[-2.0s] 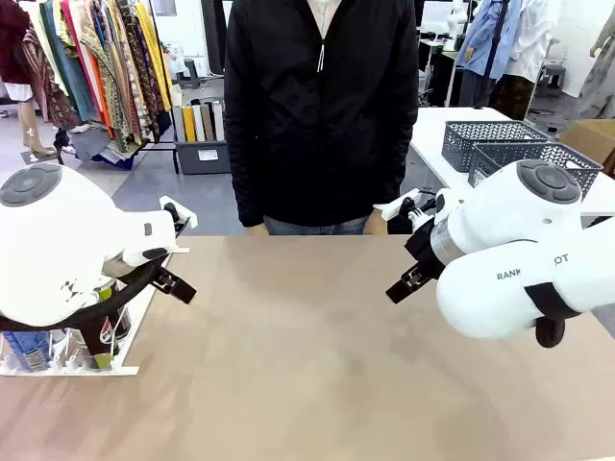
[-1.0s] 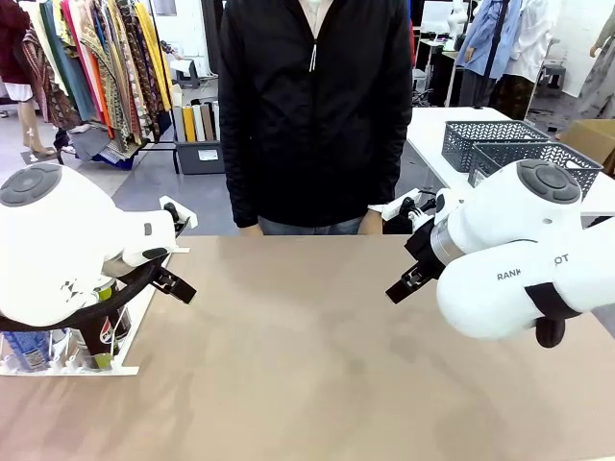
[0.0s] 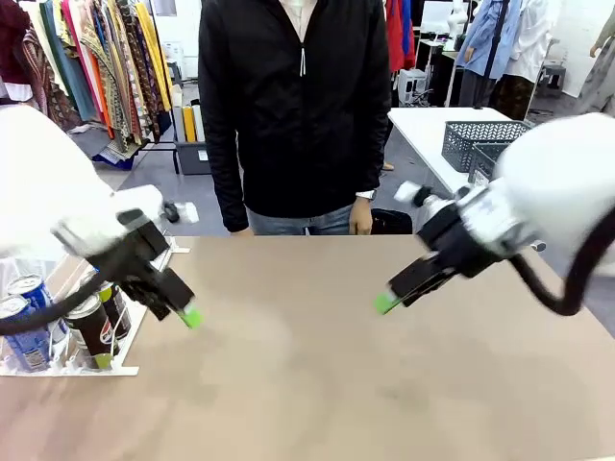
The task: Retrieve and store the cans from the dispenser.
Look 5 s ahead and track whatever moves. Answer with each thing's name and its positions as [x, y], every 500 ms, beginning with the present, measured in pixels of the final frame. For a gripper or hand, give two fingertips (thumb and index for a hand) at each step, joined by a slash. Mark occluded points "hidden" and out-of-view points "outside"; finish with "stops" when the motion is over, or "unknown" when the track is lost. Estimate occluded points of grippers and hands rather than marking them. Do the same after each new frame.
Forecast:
gray perforated plastic basket: [533, 174] [533, 174] [533, 174] [538, 177] [514, 224] [489, 272] [480, 291] stops
hand on the left: [255, 253]/[248, 265] [291, 255]/[285, 268] [446, 207]/[440, 220] [506, 167]/[521, 180] [464, 189]/[472, 207] [422, 211]/[422, 235] [351, 233]/[347, 253] [281, 251]/[274, 263] [290, 251]/[283, 264] [288, 256]/[282, 269] outside
hand on the right: [352, 231]/[359, 239] [387, 225]/[390, 231] [459, 154]/[455, 172] [483, 147]/[480, 157] [481, 177]/[483, 185] [479, 206]/[486, 213] [442, 224]/[449, 233] [396, 232]/[400, 244] [404, 235]/[408, 247] [398, 240]/[403, 253] [377, 244]/[382, 257]
robot's left gripper: [198, 328]/[171, 318] [55, 210]/[57, 238] outside outside outside outside outside [24, 310]/outside [35, 323]/outside [43, 323]/outside [37, 325]/[1, 326]
robot's right gripper: [395, 304]/[370, 310] [507, 233]/[514, 198] [592, 253]/[613, 212] [601, 247]/outside stops

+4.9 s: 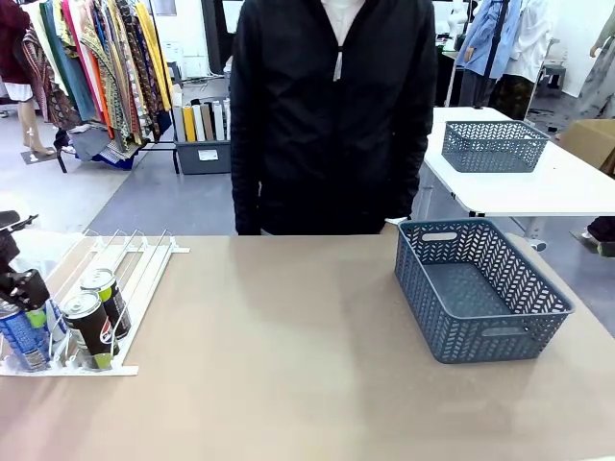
blue Pocari Sweat can: [23, 333] [21, 333] [18, 319] hidden hidden [80, 235] [248, 270] [294, 314] [297, 324] [297, 328] [297, 331]
blue Pocari Sweat can: [39, 310] [39, 310] [41, 307] [29, 326] [24, 333] stops
hand on the right: [382, 244]/[387, 256] [354, 246]/[359, 258] [366, 242]/[372, 255] stops
robot's left gripper: [39, 325]/outside [33, 326]/[3, 326] [27, 314]/outside outside outside [55, 226]/[25, 219] [277, 263]/[254, 252] [311, 326]/[291, 310] [309, 325]/[288, 309] [312, 327]/[285, 308] [316, 312]/[280, 288]

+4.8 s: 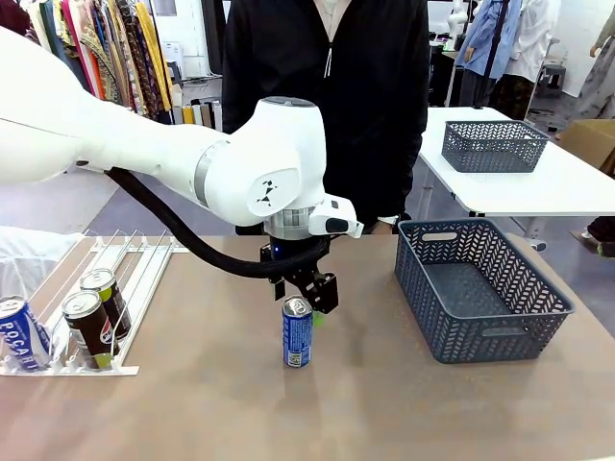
blue Pocari Sweat can: [297, 331] [297, 331] [297, 331] [297, 331] [330, 303] [397, 266] [461, 246] [463, 254] stops
hand on the left: outside outside [270, 251]/[263, 263] [304, 237]/[300, 252] [342, 242]/[331, 261] [410, 236]/[397, 257] [482, 224]/[473, 243] [451, 233]/[442, 251] [362, 241]/[354, 256] [291, 248]/[285, 261] [293, 255]/[286, 268]
hand on the right: [371, 242]/[377, 255] [371, 242]/[377, 255] [371, 242]/[377, 255] [372, 240]/[377, 253] [375, 237]/[380, 249] [381, 233]/[387, 245] [392, 230]/[396, 242] [399, 230]/[404, 242] [406, 233]/[411, 246] [412, 237]/[416, 249] [413, 239]/[418, 252]
robot's left gripper: [317, 323]/[283, 299] [291, 277]/[255, 261] [82, 224]/[64, 241] outside outside outside outside outside [18, 256]/outside [30, 305]/outside [41, 322]/outside

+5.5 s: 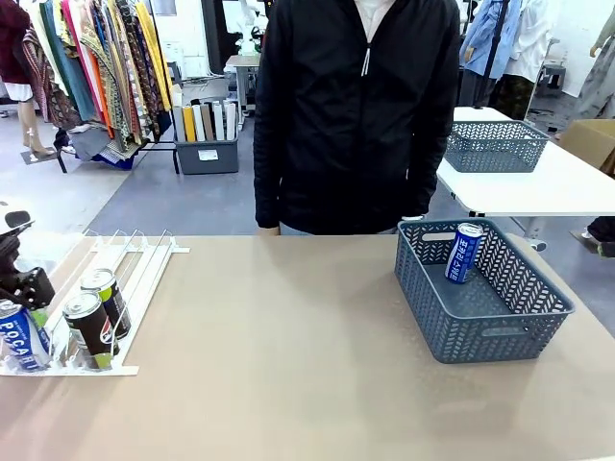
blue Pocari Sweat can: [23, 334] [14, 317] [6, 300] [0, 251] [0, 241] [107, 248] [252, 264] [263, 290] [275, 316] [277, 322] [277, 322]
hand on the left: [280, 251]/[273, 263] [270, 253]/[263, 265] [260, 255]/[254, 267] [262, 255]/[255, 268] [263, 255]/[256, 268] outside outside outside outside outside outside
hand on the right: [399, 241]/[404, 254] [387, 241]/[392, 253] [375, 240]/[381, 253] stops
robot's left gripper: [41, 324]/outside [34, 328]/outside [18, 297]/outside outside outside [106, 188]/[75, 187] [282, 285]/[259, 278] [286, 324]/[266, 309] [286, 328]/[266, 312] [295, 321]/[265, 300] [259, 264]/[224, 246]

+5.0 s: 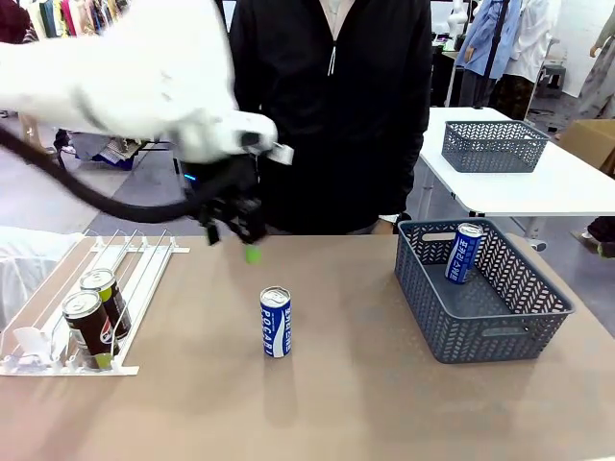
blue Pocari Sweat can: [463, 254] [463, 254] [463, 254] [463, 254] [463, 254] [463, 254] [463, 254] [463, 254] [463, 254] [463, 253] [462, 222]
blue Pocari Sweat can: [277, 322] [277, 322] [284, 313] [372, 253] [423, 241] [423, 253] [422, 254] [422, 254] [422, 254] [421, 253] [430, 225]
gray perforated plastic basket: [480, 291] [480, 291] [480, 291] [480, 291] [480, 291] [480, 291] [480, 291] [480, 291] [480, 291] [479, 290] [490, 250]
hand on the left: outside [303, 240]/[299, 251] [298, 296]/[280, 310] [382, 226]/[376, 241] [436, 215]/[431, 230] [375, 236]/[368, 249] [289, 248]/[282, 260] [295, 252]/[288, 264] [335, 228]/[332, 237] [383, 221]/[384, 246] [418, 204]/[426, 229]
hand on the right: [372, 239]/[378, 252] [375, 237]/[380, 249] [379, 234]/[385, 246] [388, 230]/[394, 243] [401, 228]/[405, 240] [407, 232]/[412, 244] [410, 237]/[414, 250] [411, 237]/[416, 250] [438, 219]/[443, 228] [464, 215]/[470, 221] [465, 189]/[474, 193]
robot's left gripper: [259, 264]/[224, 246] [64, 222]/[47, 237] outside outside outside [55, 222]/[7, 230] [104, 244]/[45, 249] [107, 251]/[51, 254] [93, 301]/[37, 307] [110, 316]/[57, 322] [118, 316]/[68, 322]

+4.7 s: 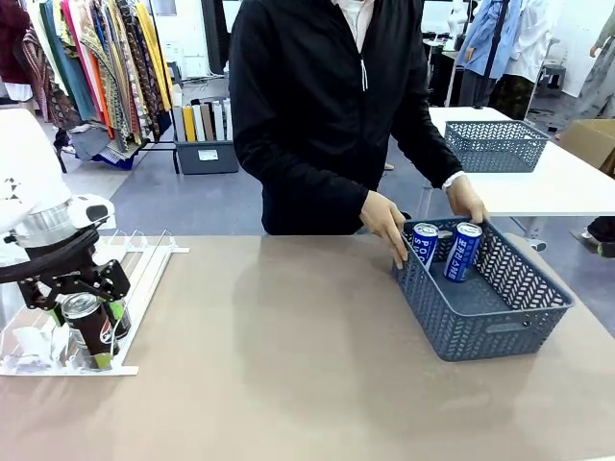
blue Pocari Sweat can: [462, 253] [461, 202] [475, 171] [500, 176] stops
blue Pocari Sweat can: [421, 253] [436, 206] [464, 169] [493, 167] stops
black Pepsi lime can: [92, 331] [92, 331] [90, 331] [79, 317] [37, 275] [33, 274] [89, 264] [238, 287] [328, 311] [328, 318] [328, 321]
black Pepsi lime can: [107, 304] [107, 304] [107, 304] [107, 307] [95, 327] stops
gray perforated plastic basket: [479, 289] [498, 225] [516, 179] [531, 174] stops
hand on the left: [405, 223]/[406, 258] [428, 191]/[439, 209] [482, 166]/[492, 178] [504, 164]/[515, 177] [385, 219]/[381, 232] [287, 247]/[280, 259] [278, 247]/[271, 260] [287, 249]/[281, 261] [292, 251]/[285, 263] [353, 220]/[348, 232] [400, 197]/[396, 208]
hand on the right: [474, 217]/[481, 222] [458, 171]/[469, 174] [460, 145]/[461, 154] [475, 147]/[480, 154] [413, 208]/[411, 216] [383, 230]/[387, 240] [387, 236]/[392, 248] [399, 237]/[405, 249] [405, 233]/[410, 244] [412, 194]/[412, 206] [419, 167]/[415, 180]
robot's left gripper: [117, 318]/[65, 323] [115, 318]/[73, 322] [107, 322]/[72, 326] [96, 308]/[59, 313] [37, 258]/outside [37, 257]/outside [115, 229]/[80, 233] [317, 253]/[287, 245] [345, 314]/[319, 298] [346, 325]/[321, 308] [347, 323]/[320, 306]

